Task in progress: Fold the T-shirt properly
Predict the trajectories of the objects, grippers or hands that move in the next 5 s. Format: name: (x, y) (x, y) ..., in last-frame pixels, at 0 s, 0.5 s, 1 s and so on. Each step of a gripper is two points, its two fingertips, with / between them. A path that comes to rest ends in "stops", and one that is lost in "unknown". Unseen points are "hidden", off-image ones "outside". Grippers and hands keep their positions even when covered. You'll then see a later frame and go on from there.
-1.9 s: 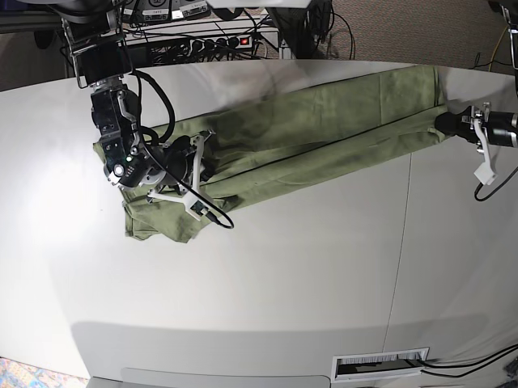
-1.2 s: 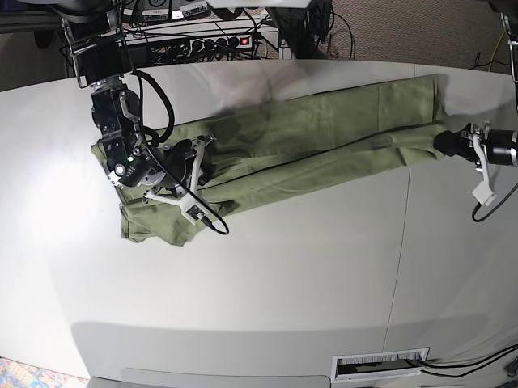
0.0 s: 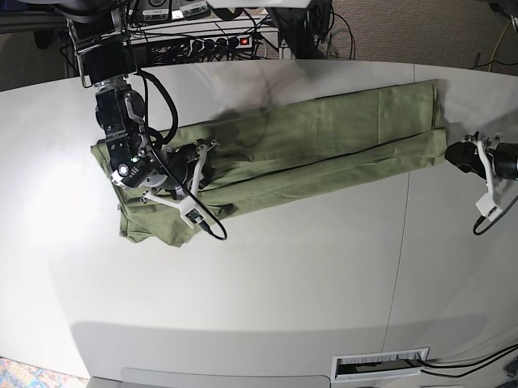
robot's left gripper: (453, 164)/(445, 158) (439, 149)/(431, 142) (442, 163)/(433, 156) (437, 147)/(430, 141) (418, 137)/(416, 134) (431, 110)/(429, 108) (440, 117)/(438, 114) (463, 167)/(460, 164) (433, 162)/(430, 159) (435, 184)/(432, 181) (427, 139)/(424, 136)

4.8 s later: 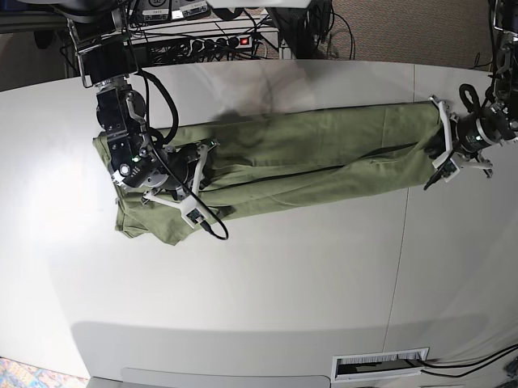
green T-shirt: (270, 163) (271, 163) (272, 163) (272, 163) (272, 163) (272, 163) (267, 166) (260, 169) (246, 173) (232, 174) (230, 175)
robot's left gripper: (429, 159)/(426, 156) (430, 139)/(428, 136) (450, 156)/(440, 148) (455, 154)/(446, 152) (439, 149)/(432, 147) (423, 149)/(422, 149) (422, 160)/(421, 160) (396, 170)/(395, 170) (358, 186)/(357, 185) (299, 195)/(298, 194) (286, 203)/(279, 196)
robot's right gripper: (200, 169)/(199, 170) (200, 169)/(199, 170) (200, 169)/(199, 170) (200, 169)/(199, 170) (200, 169)/(199, 170) (200, 169)/(199, 170) (210, 169)/(208, 170) (214, 170)/(213, 171) stops

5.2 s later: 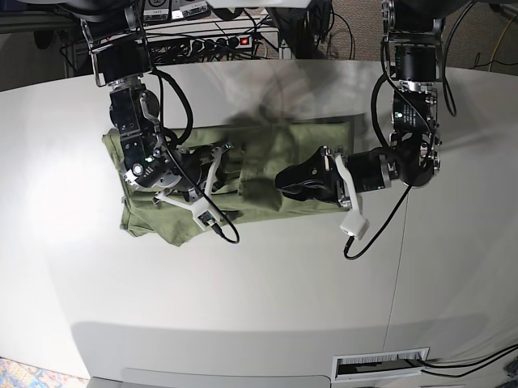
robot's left gripper: (285, 196)/(278, 188) (321, 183)/(320, 182) (334, 172)/(333, 172) (335, 174)/(335, 173) (336, 174)/(335, 173) (335, 173)/(335, 173) (335, 173)/(335, 173) (335, 173)/(335, 173) (335, 173)/(335, 173) (298, 166)/(297, 166) (261, 154)/(261, 153)
robot's right gripper: (215, 171)/(214, 172) (206, 175)/(205, 176) (153, 185)/(152, 185) (116, 183)/(101, 190) (122, 176)/(109, 179) (127, 177)/(115, 178) (145, 179)/(133, 180) (172, 172)/(161, 173) (148, 165)/(147, 165) (161, 161)/(160, 161) (175, 187)/(174, 188)

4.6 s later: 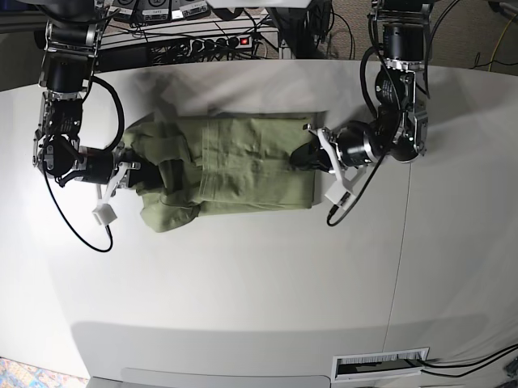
green T-shirt: (224, 166) (235, 166) (245, 166) (251, 167) (254, 173) (284, 182) (307, 188) (285, 184) stops
robot's left gripper: (293, 166)/(292, 165) (253, 150)/(253, 150) (248, 149)/(247, 149) (251, 148)/(251, 147) (266, 160)/(265, 159) (307, 181)/(307, 180) (328, 188)/(327, 187) (320, 190)/(318, 187) (310, 186)/(302, 178) (245, 192)/(237, 184) (238, 190)/(230, 182)
robot's right gripper: (164, 167)/(163, 168) (183, 189)/(182, 189) (244, 174)/(243, 174) (266, 151)/(265, 152) (255, 174)/(252, 177) (254, 189)/(251, 193) (237, 199)/(232, 203) (216, 188)/(215, 188) (216, 188)/(215, 188) (211, 184)/(210, 185) (211, 185)/(211, 185)

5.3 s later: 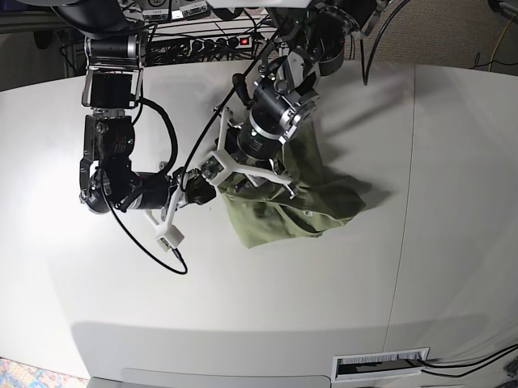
green T-shirt: (284, 184) (284, 184) (284, 184) (285, 187) (287, 189) (302, 178) (314, 174) (328, 166) stops
robot's left gripper: (236, 193)/(225, 181) (243, 186)/(230, 170) (247, 184)/(233, 169) (261, 186)/(260, 185) (296, 184)/(295, 183) (334, 172)/(329, 169) (364, 166)/(358, 164) (394, 167)/(374, 164) (332, 187)/(312, 177) (344, 178)/(329, 167) (347, 188)/(335, 174)
robot's right gripper: (209, 185)/(208, 185) (209, 185)/(209, 185) (213, 187)/(212, 187) (200, 187)/(200, 188) (200, 187)/(200, 188) (200, 188)/(200, 188) (201, 189)/(200, 189) (201, 190)/(201, 190) (202, 192)/(202, 192) (223, 203)/(222, 203) (244, 219)/(243, 219)

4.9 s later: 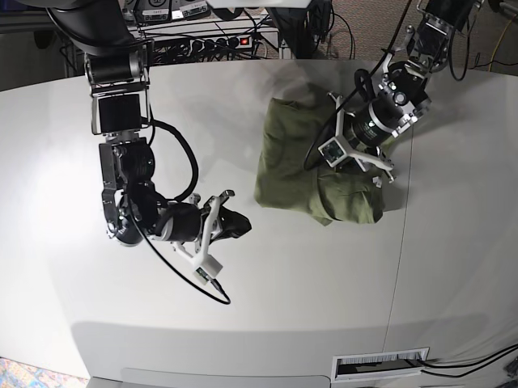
green T-shirt: (325, 160) (336, 168) (340, 171) (340, 171) (339, 177) (339, 188) (338, 198) (341, 200) (345, 200) (348, 207) (354, 218)
robot's left gripper: (336, 175)/(324, 160) (373, 186)/(355, 175) (414, 137)/(412, 137) (391, 137)/(390, 137) (383, 149)/(382, 149) (384, 193)/(383, 193) (404, 213)/(403, 213) (383, 195)/(382, 194) (361, 183)/(360, 183) (373, 180)/(372, 180) (396, 203)/(395, 203)
robot's right gripper: (242, 217)/(242, 218) (243, 231)/(243, 231) (262, 230)/(262, 230) (260, 211)/(260, 211) (265, 181)/(265, 182) (273, 165)/(273, 166) (275, 164)/(274, 165) (280, 165)/(280, 165) (293, 168)/(293, 168) (292, 168)/(292, 168) (277, 178)/(277, 178)

